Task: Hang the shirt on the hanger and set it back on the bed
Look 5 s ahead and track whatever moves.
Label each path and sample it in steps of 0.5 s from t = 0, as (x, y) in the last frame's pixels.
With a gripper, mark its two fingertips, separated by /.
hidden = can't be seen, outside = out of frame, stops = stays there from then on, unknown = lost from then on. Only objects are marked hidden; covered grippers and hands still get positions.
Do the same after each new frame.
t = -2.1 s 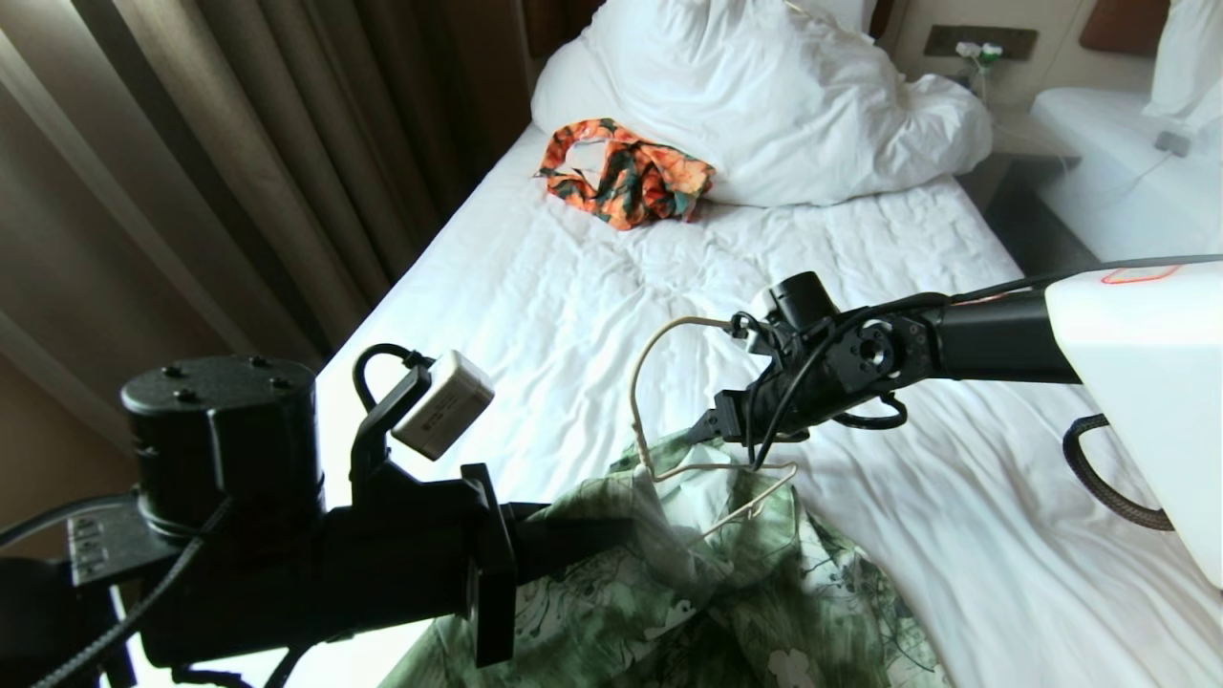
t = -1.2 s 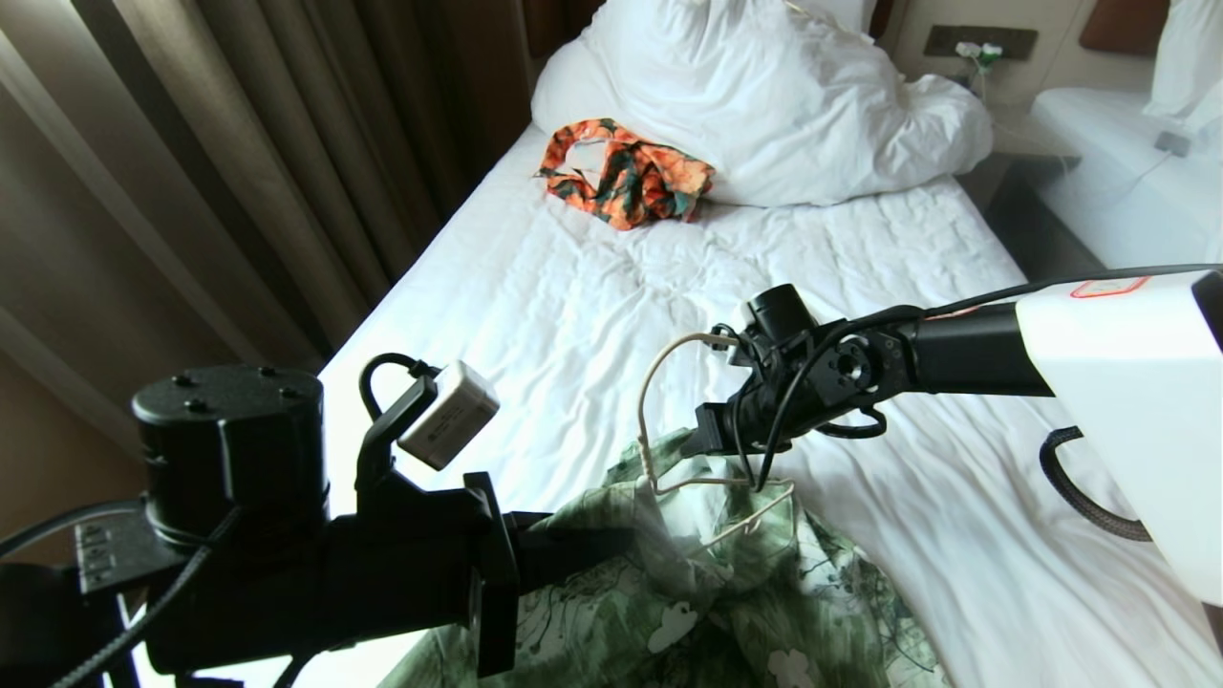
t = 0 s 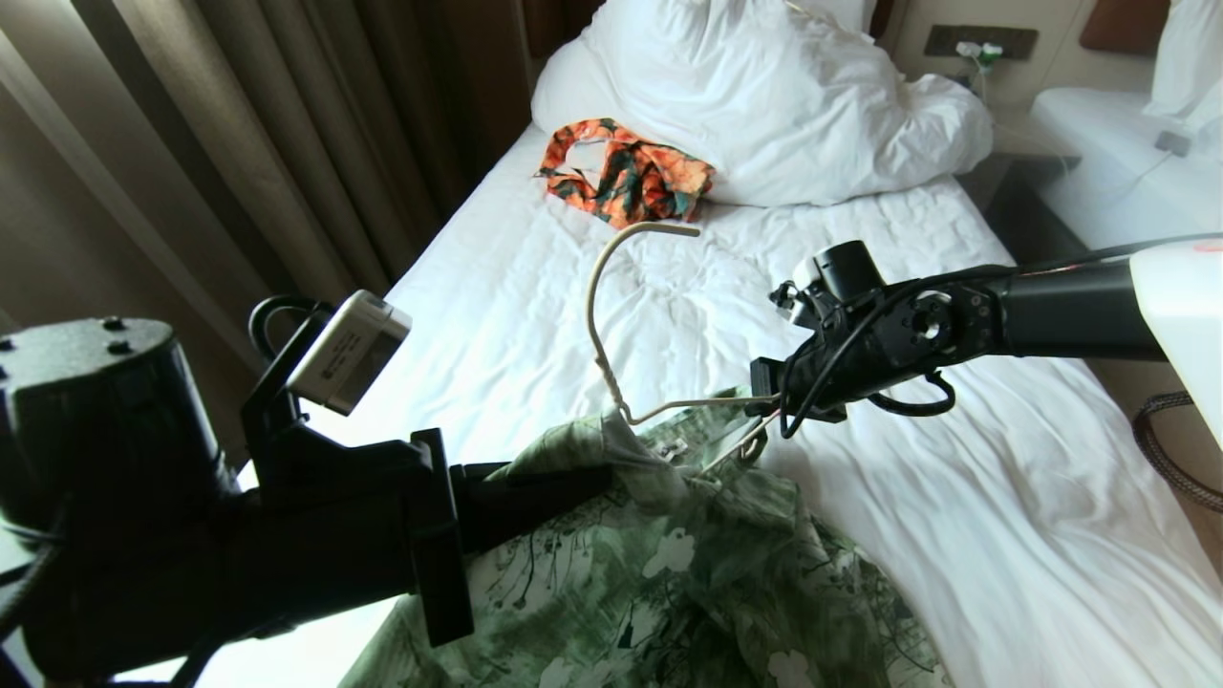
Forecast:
beige wire hanger: (623, 415) (607, 410) (590, 405) (595, 405) (618, 413) (634, 415) (623, 433) (613, 452) (613, 459) stops
robot's left gripper: (600, 470)/(604, 474) (584, 468)/(588, 472) (566, 460)/(570, 464) (570, 455)/(574, 459) (590, 469)/(595, 473) (613, 461)/(618, 465) (600, 491)/(604, 495) (583, 497)/(587, 501) stops
robot's right gripper: (740, 409)/(742, 409) (759, 399)/(760, 399) (780, 401)/(781, 402) (789, 395)/(790, 395) (796, 376)/(797, 376) (806, 364)/(808, 364) (774, 386)/(792, 392) (738, 444)/(792, 456) (712, 467)/(779, 478) (713, 471)/(750, 476) (727, 459)/(761, 467)

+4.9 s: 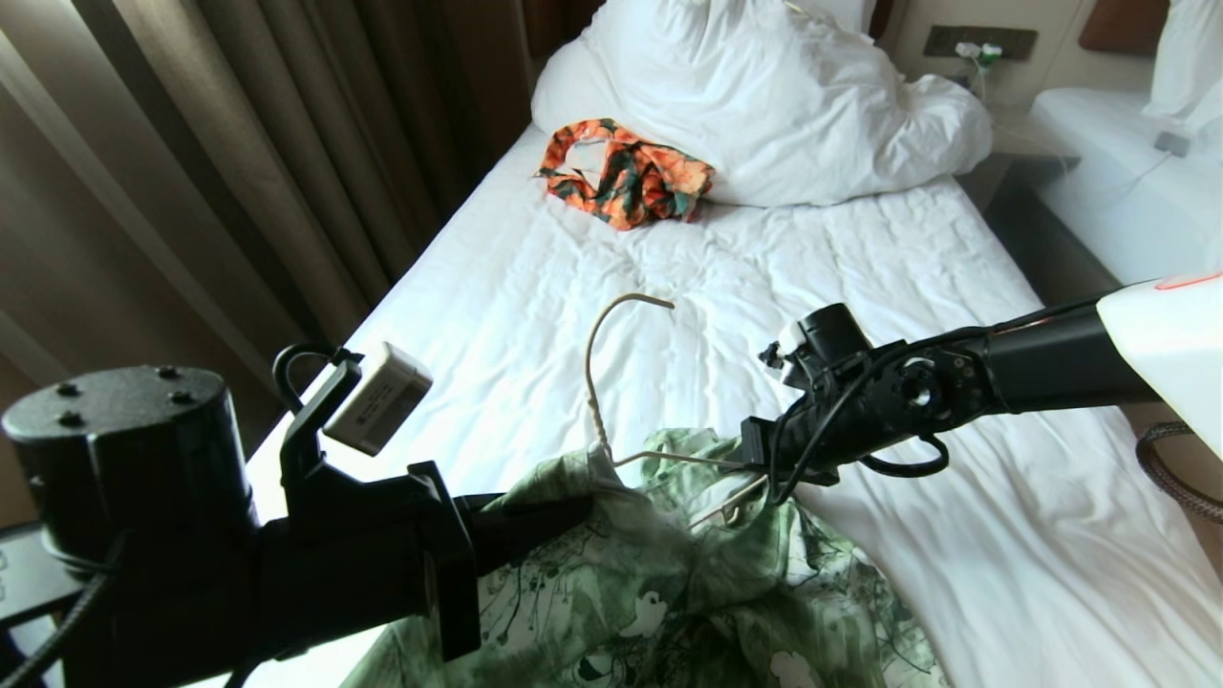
green floral shirt: (652, 587) (678, 588) (693, 590) (696, 591) (694, 591) (694, 591) (693, 590) (681, 587) (662, 581) (652, 574) (646, 573)
beige wire hanger: (611, 462) (630, 470) (637, 495) (628, 504) (623, 508) (623, 510) (622, 509) (613, 490) (597, 453) (590, 434) (577, 425)
robot's left gripper: (585, 503)/(589, 507) (596, 525)/(600, 530) (594, 557)/(598, 562) (583, 563)/(587, 568) (579, 566)/(583, 571) (579, 567)/(582, 573) (579, 566)/(582, 572) (570, 559)/(573, 564) (549, 512)/(553, 517) (544, 498)/(548, 502) (528, 485)/(532, 490)
robot's right gripper: (719, 469)/(753, 475) (758, 449)/(759, 450) (753, 441)/(754, 441) (722, 443)/(761, 454) (691, 455)/(751, 472) (698, 470)/(735, 480) (718, 477)/(719, 477) (740, 451)/(742, 451) (752, 451)/(753, 451) stops

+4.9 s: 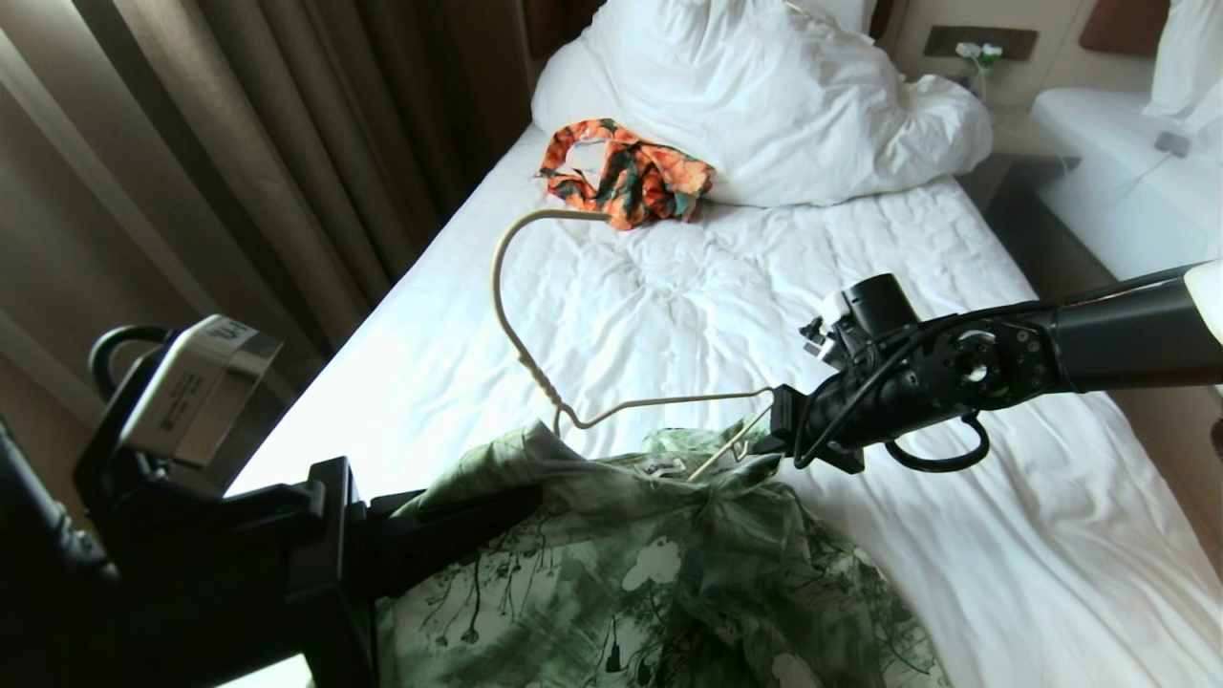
green floral shirt: (644, 571) (652, 575) (652, 573) (679, 568) (688, 562) (685, 560) (697, 560) (716, 552) (738, 526) (765, 483) (757, 417)
beige wire hanger: (575, 422) (583, 430) (589, 432) (603, 462) (604, 459) (599, 453) (619, 480) (648, 488) (681, 443) (717, 353) (728, 317)
robot's left gripper: (530, 487)/(533, 492) (540, 494)/(544, 498) (549, 489)/(552, 492) (564, 526)/(567, 530) (572, 533)/(576, 537) (567, 530)/(570, 534) (588, 578)/(592, 583) (613, 587)/(617, 592) (645, 528)/(649, 533) (689, 449)/(694, 453) (700, 399)/(705, 402)
robot's right gripper: (751, 449)/(752, 450) (754, 444)/(755, 445) (764, 433)/(765, 433) (765, 407)/(766, 408) (753, 386)/(755, 386) (782, 374)/(783, 374) (794, 364)/(795, 364) (788, 353)/(789, 354) (788, 298)/(789, 299) (797, 207)/(798, 207) (817, 111)/(817, 112)

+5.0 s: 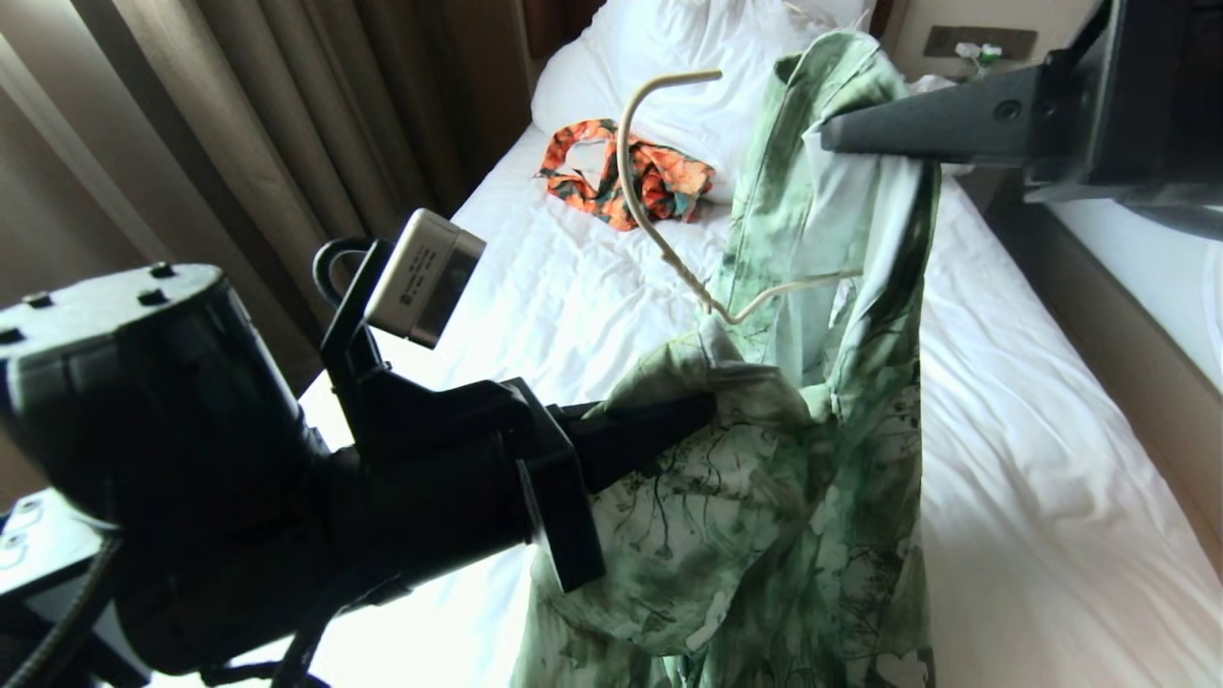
green floral shirt: (757, 417) (737, 431) (736, 442) (734, 451) (739, 447) (745, 443) (768, 436) (733, 424) (722, 420) (708, 446) (692, 479)
beige wire hanger: (728, 317) (703, 287) (723, 276) (730, 270) (732, 293) (734, 320) (734, 361) (699, 320) (673, 304) (691, 281) (706, 267)
robot's left gripper: (700, 399)/(705, 402) (666, 350)/(670, 351) (684, 338)/(689, 339) (692, 335)/(697, 336) (693, 360)/(699, 362) (699, 383)/(704, 385) (700, 417)/(705, 420) (668, 374)/(673, 376) (638, 349)/(643, 350) (662, 322)/(667, 323) (675, 326)/(681, 328)
robot's right gripper: (817, 111)/(817, 112) (894, 195)/(894, 195) (851, 235)/(851, 235) (775, 264)/(775, 263) (832, 213)/(832, 213) (871, 185)/(872, 185) (899, 132)/(900, 132) (893, 167)/(894, 167) (889, 165)/(890, 165) (810, 247)/(822, 239) (758, 271)/(812, 236)

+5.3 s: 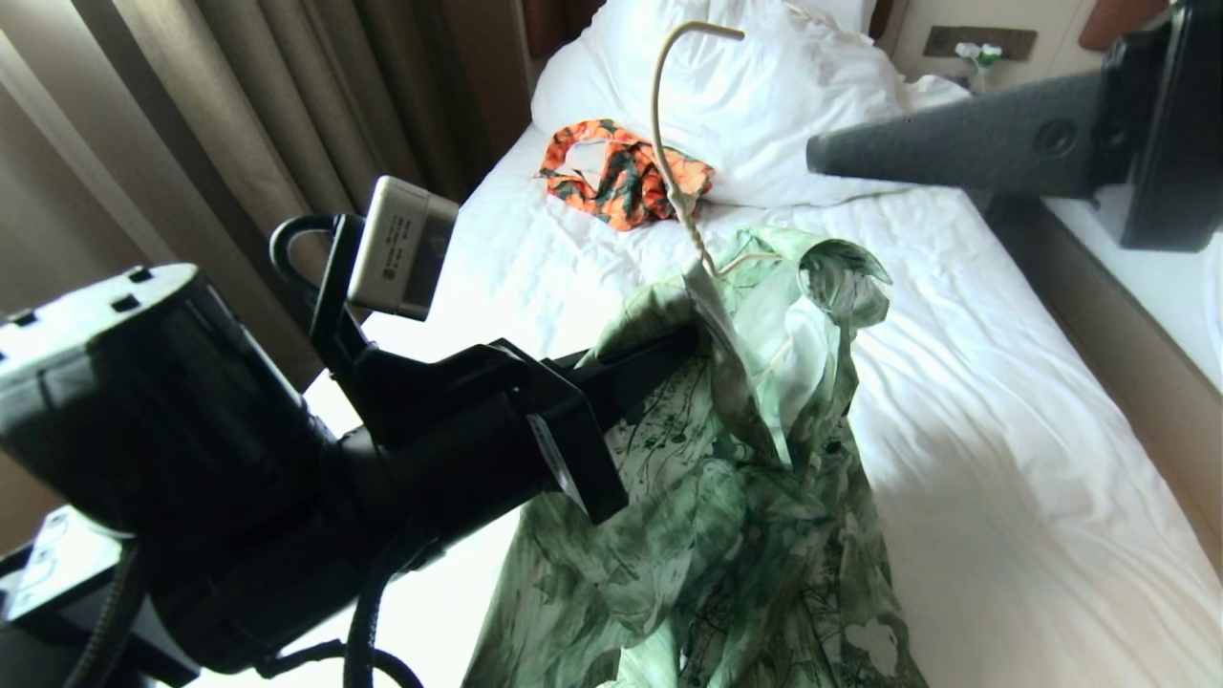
green floral shirt: (696, 482) (697, 482) (697, 482) (697, 483) (680, 489) (666, 504) (636, 502) (615, 501) (639, 502) (658, 486) (678, 469)
beige wire hanger: (713, 271) (714, 273) (717, 272) (720, 271) (715, 279) (690, 277) (708, 264) (734, 246) (755, 226) (774, 212) (792, 197)
robot's left gripper: (683, 335)/(689, 337) (686, 337)/(692, 339) (693, 342)/(699, 344) (691, 342)/(697, 344) (685, 344)/(690, 346) (662, 380)/(668, 384) (641, 370)/(647, 373) (576, 346)/(579, 349) (554, 337)/(580, 364) (481, 268)/(534, 302) (400, 212)/(432, 222)
robot's right gripper: (799, 121)/(858, 125) (804, 126)/(806, 126) (706, 167)/(750, 156) (592, 207)/(695, 170) (589, 189)/(603, 184) (586, 179)/(600, 173) (623, 159)/(634, 156) (664, 139)/(674, 136) (674, 125)/(684, 123) (692, 113)/(701, 111) (743, 104)/(751, 102)

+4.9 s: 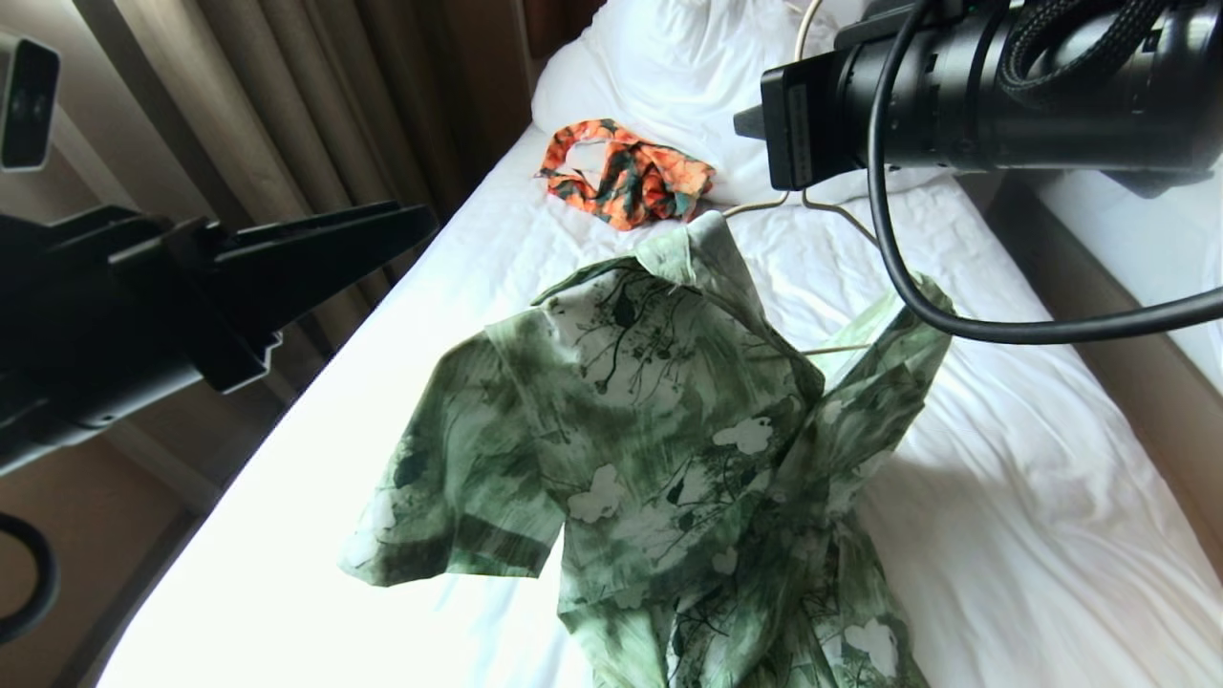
green floral shirt: (673, 474) (691, 456) (709, 437) (727, 419) (737, 409) (746, 401) (753, 389) (747, 390) (724, 408) (706, 423) (699, 430)
beige wire hanger: (787, 203) (803, 181) (819, 160) (834, 137) (844, 124) (853, 118) (853, 110) (823, 123) (762, 161) (718, 189) (699, 201)
robot's left gripper: (400, 215)/(441, 229) (426, 213)/(427, 213) (434, 218)/(435, 218) (441, 227)/(442, 227) (450, 235)/(451, 235) (468, 246)/(469, 246) (534, 298)/(536, 299) (631, 331)/(632, 331) (639, 307)/(702, 298) (610, 295)/(703, 275) (608, 286)/(677, 269)
robot's right gripper: (732, 100)/(740, 98) (763, 112)/(771, 110) (778, 85)/(786, 83) (794, 29)/(803, 27) (809, 19)/(817, 17) (826, 15)/(834, 12) outside (805, 13)/(814, 10) (718, 66)/(727, 63) (675, 95)/(684, 92) (660, 100)/(669, 97)

